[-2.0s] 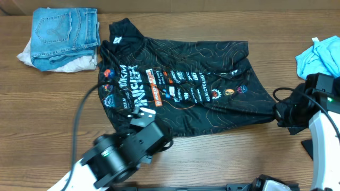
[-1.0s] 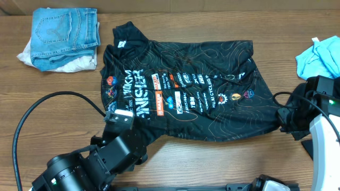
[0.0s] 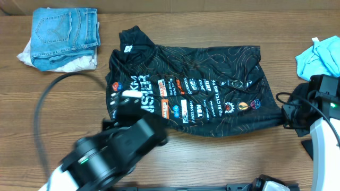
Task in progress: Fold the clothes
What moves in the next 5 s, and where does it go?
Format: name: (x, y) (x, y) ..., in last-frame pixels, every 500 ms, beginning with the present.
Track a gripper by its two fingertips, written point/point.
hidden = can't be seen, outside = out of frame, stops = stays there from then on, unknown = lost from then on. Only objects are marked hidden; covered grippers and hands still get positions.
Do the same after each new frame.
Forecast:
robot's left gripper: (129, 113)/(129, 113) (130, 99)/(130, 99) (118, 81)/(118, 80) (114, 74)/(118, 73) (100, 81)/(127, 81) (134, 117)/(135, 117) (140, 132)/(140, 132) (133, 132)/(133, 132) (118, 128)/(118, 128) (105, 130)/(106, 130) (127, 106)/(127, 106)
robot's right gripper: (289, 118)/(290, 119) (283, 103)/(283, 104) (279, 97)/(279, 98) (269, 89)/(270, 91) (271, 83)/(289, 103) (265, 97)/(268, 100) (258, 97)/(261, 100) (242, 97)/(246, 100) (235, 98)/(238, 101) (241, 102)/(242, 103) (245, 103)/(247, 104)

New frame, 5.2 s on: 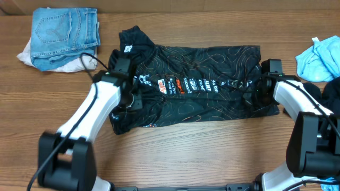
robot's left gripper: (133, 110)/(133, 110) (128, 115)/(129, 115) (115, 117)/(115, 117) (114, 115)/(114, 115) (116, 101)/(130, 98) (113, 100)/(138, 96) (113, 100)/(138, 96) (113, 100)/(138, 96) (113, 100)/(138, 96) (115, 95)/(138, 92) (142, 94)/(142, 94)
robot's right gripper: (246, 104)/(247, 105) (251, 105)/(251, 105) (252, 107)/(252, 107) (264, 110)/(264, 110) (269, 98)/(278, 107) (259, 99)/(268, 107) (257, 102)/(264, 109) (258, 100)/(263, 104) (261, 93)/(262, 94) (262, 79)/(267, 85) (261, 81)/(263, 83)

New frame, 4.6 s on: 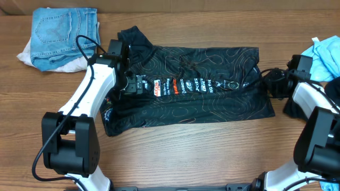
robot's left gripper: (115, 94)/(138, 91) (150, 95)/(150, 95) (159, 102)/(159, 102) (161, 101)/(161, 101) (162, 99)/(163, 99) (155, 99)/(156, 99) (150, 95)/(151, 95) (141, 93)/(141, 93) (129, 82)/(145, 82) (131, 113)/(131, 113) (119, 118)/(120, 118)
robot's right gripper: (262, 80)/(268, 86) (255, 84)/(256, 85) (235, 94)/(235, 94) (228, 98)/(228, 98) (226, 98)/(226, 98) (238, 92)/(238, 92) (254, 85)/(255, 86) (271, 86)/(272, 88) (277, 86)/(279, 87) (252, 104)/(252, 104) (251, 107)/(251, 107)

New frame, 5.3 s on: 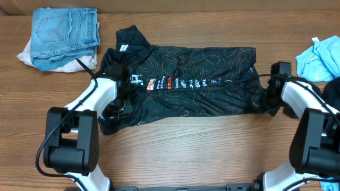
black printed jersey: (176, 82) (178, 86) (181, 91) (183, 97) stops
robot's left gripper: (119, 119)/(120, 118) (119, 122)/(119, 122) (122, 134)/(123, 134) (123, 136)/(123, 136) (118, 105)/(123, 103) (113, 55)/(135, 50) (118, 47)/(137, 47) (120, 44)/(136, 47) (120, 41)/(136, 44) (123, 47)/(138, 50) (130, 48)/(131, 48)
robot's right gripper: (254, 108)/(254, 108) (263, 114)/(263, 114) (270, 123)/(270, 123) (282, 130)/(283, 130) (295, 72)/(309, 94) (268, 43)/(285, 57) (254, 47)/(273, 58) (255, 52)/(275, 63) (253, 53)/(273, 63) (253, 53)/(273, 63) (256, 52)/(271, 60)

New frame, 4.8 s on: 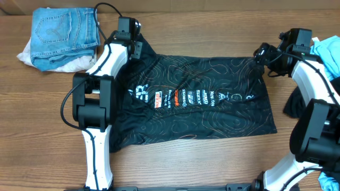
black printed jersey: (183, 97) (183, 97) (183, 97) (183, 97) (183, 97) (183, 97) (183, 97) (184, 97) (184, 98) (185, 100) (185, 104)
robot's left gripper: (125, 47)/(136, 49) (131, 48)/(131, 48) (131, 48)/(131, 48) (131, 48)/(131, 48) (131, 48)/(131, 48) (131, 48)/(131, 48) (131, 47)/(131, 47) (128, 41)/(128, 41) (117, 42)/(117, 42) (99, 50)/(99, 50) (93, 66)/(94, 66)
robot's right gripper: (254, 54)/(271, 63) (254, 54)/(269, 62) (252, 54)/(266, 61) (254, 53)/(268, 60) (255, 56)/(267, 62) (250, 58)/(262, 63) (259, 61)/(259, 61) (262, 54)/(262, 54) (267, 56)/(268, 56) (274, 61)/(274, 61) (277, 63)/(277, 63)

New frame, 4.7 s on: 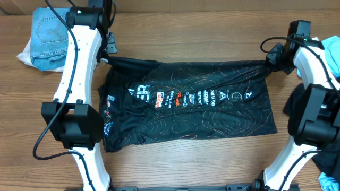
black printed jersey: (185, 101) (186, 106) (187, 110) (187, 112) stops
robot's left gripper: (97, 57)/(97, 57) (92, 74)/(92, 74) (98, 80)/(98, 80) (98, 95)/(98, 95) (97, 106)/(97, 106) (94, 116)/(100, 116) (95, 108)/(116, 106) (116, 97)/(135, 95) (124, 97)/(140, 97) (125, 103)/(139, 103) (132, 104)/(132, 104)
robot's right gripper: (274, 64)/(274, 64) (277, 66)/(277, 66) (277, 79)/(277, 79) (285, 84)/(285, 84) (285, 87)/(285, 87) (283, 89)/(288, 93) (276, 81)/(297, 98) (269, 78)/(289, 95) (263, 76)/(284, 92) stops

